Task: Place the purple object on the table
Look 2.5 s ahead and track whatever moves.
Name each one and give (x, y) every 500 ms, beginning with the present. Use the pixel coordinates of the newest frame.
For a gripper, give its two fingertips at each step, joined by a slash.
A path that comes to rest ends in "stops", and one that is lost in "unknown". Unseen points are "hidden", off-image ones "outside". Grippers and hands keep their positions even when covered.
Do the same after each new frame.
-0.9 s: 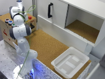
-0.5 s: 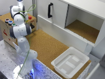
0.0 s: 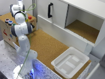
small purple block: hidden hidden hidden (32, 31) (34, 35) (37, 40)
gripper: (24, 21)/(20, 19) (23, 20)/(21, 19) (23, 19)/(22, 19) (29, 24)/(28, 23) (36, 32)/(35, 32) (39, 39)/(38, 39)

